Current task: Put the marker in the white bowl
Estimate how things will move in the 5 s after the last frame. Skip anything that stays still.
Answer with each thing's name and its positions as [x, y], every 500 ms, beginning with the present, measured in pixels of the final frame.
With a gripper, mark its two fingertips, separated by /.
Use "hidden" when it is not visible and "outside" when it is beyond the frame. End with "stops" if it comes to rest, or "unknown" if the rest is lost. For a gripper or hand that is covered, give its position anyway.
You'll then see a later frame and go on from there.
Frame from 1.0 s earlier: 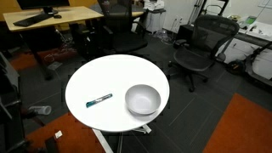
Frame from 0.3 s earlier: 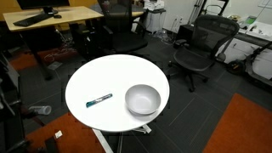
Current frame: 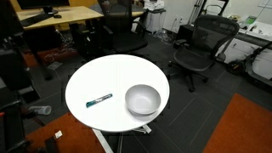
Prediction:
teal marker: [99, 100] [99, 100] [99, 100] [99, 100] [99, 100] [99, 100] [99, 100] [99, 101] [102, 102] [110, 93] [125, 81]
gripper: [35, 99]/[28, 81] [71, 88]/[60, 75] [83, 94]/[73, 81] [87, 97]/[78, 85] [95, 100]/[87, 88] [102, 102]/[94, 91] [106, 105]/[99, 95] [108, 103]/[105, 98] [109, 101]/[107, 98] [118, 92]/[116, 89] [132, 80]/[130, 78]

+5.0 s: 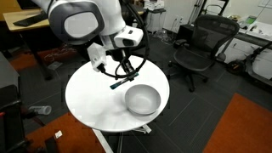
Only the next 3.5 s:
teal marker: [125, 81] [139, 77] [143, 84] [145, 91] [144, 97] [142, 103] stops
gripper: [132, 80]/[130, 78] [147, 76]/[146, 74] [152, 84]/[151, 82] [153, 93]/[152, 91] [151, 100]/[149, 93] [154, 93]/[149, 81] [145, 81]/[139, 70] [124, 74]/[118, 63]

